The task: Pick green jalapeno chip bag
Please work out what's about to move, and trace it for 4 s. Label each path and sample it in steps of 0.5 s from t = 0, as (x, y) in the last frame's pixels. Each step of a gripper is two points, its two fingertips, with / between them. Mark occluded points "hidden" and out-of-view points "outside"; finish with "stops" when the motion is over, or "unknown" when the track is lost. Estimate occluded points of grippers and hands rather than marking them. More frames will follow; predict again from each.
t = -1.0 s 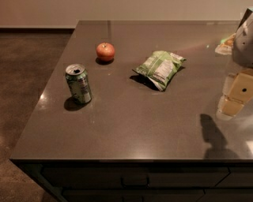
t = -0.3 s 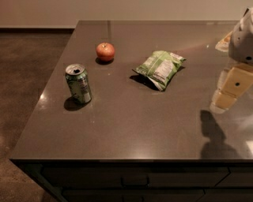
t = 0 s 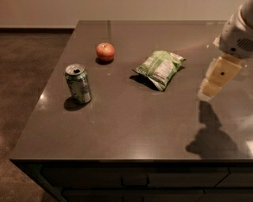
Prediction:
green jalapeno chip bag: (160, 69) (160, 69) (160, 69) (160, 69) (160, 69) (159, 68) (157, 65) (155, 59) (153, 48)
robot gripper: (202, 98)/(215, 43) (181, 86)/(202, 42) (168, 84)/(189, 45) (159, 91)/(178, 55) (155, 92)/(173, 60) (154, 87)/(168, 63) (157, 77)/(163, 66) (159, 67)/(164, 59) (160, 56)/(164, 48)

